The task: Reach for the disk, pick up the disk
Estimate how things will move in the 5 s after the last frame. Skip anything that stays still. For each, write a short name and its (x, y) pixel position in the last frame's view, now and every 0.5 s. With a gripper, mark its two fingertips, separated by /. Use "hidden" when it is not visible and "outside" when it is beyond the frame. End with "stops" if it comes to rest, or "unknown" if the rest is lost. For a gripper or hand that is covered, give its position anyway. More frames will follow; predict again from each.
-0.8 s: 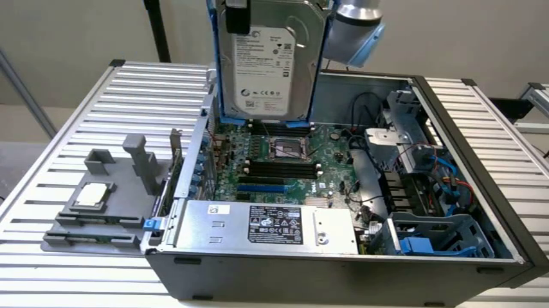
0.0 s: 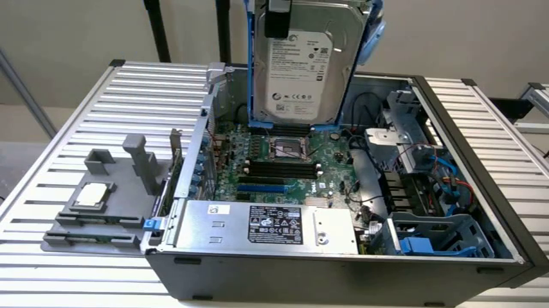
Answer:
hard drive in blue caddy: (305, 62) (328, 65) (350, 67) (373, 70) (395, 72) (415, 78) (435, 83) (455, 89) (474, 96) (492, 104) (508, 111)
robot gripper: (276, 37)/(276, 29) (301, 40)/(300, 33) (325, 44)/(323, 36) (350, 48)/(346, 39) (374, 51)/(370, 43) (399, 58)/(393, 49) (424, 65)/(417, 56) (449, 72)/(441, 62) (474, 80)/(465, 70) (497, 87)/(488, 78) (518, 95)/(508, 85)

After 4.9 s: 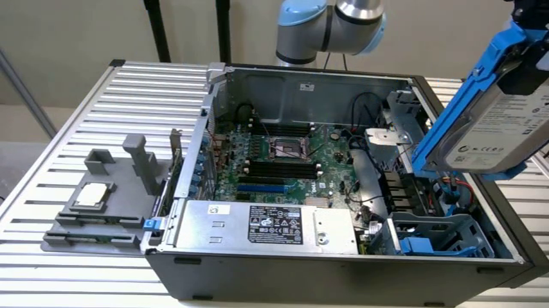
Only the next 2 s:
hard drive in blue caddy: (505, 110) (519, 116) (527, 121) stops
robot gripper: (514, 93)/(504, 84) (533, 100)/(523, 90) (544, 104)/(534, 94) stops

